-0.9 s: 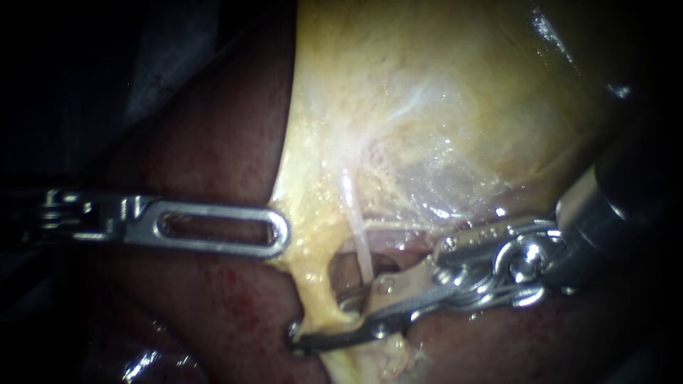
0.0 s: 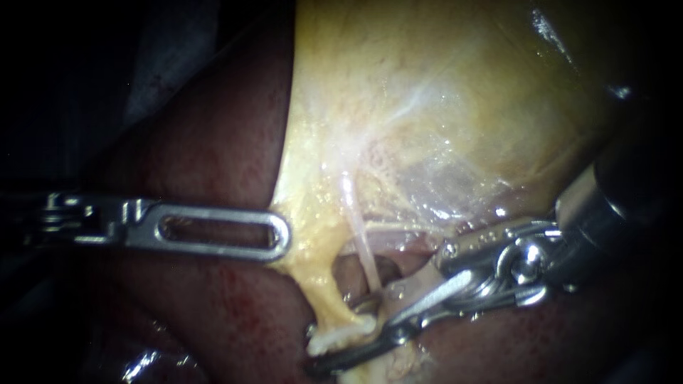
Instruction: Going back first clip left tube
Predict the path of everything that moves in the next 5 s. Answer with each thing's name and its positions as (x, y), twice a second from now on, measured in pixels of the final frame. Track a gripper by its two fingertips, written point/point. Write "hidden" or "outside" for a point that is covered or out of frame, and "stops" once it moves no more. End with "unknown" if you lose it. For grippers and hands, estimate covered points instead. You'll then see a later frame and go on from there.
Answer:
white surgical clip: (341, 334) (353, 320) (345, 320) (332, 325) (327, 328) (334, 329) (339, 330) (339, 330) (338, 331) (342, 332) (351, 336)
yellow cystic duct: (331, 309) (345, 306) (339, 308) (329, 311) (323, 312) (326, 311) (329, 310) (329, 310) (329, 310) (333, 310) (345, 310)
left gripper: (290, 235)/(288, 241) (290, 235)/(288, 241) (291, 235)/(288, 241) (291, 235)/(289, 241) (292, 235)/(290, 241) (293, 235)/(291, 242) (293, 236)/(291, 242) (293, 235)/(291, 241) (294, 235)/(292, 241) (304, 234)/(302, 241) (329, 233)/(326, 239)
right gripper: (307, 368)/(309, 330) (325, 358)/(323, 312) (319, 360)/(316, 310) (306, 364)/(303, 312) (302, 365)/(299, 311) (309, 359)/(308, 304) (325, 348)/(325, 292) (378, 316)/(373, 258) (432, 284)/(423, 225) (467, 265)/(455, 205) (470, 265)/(459, 206)

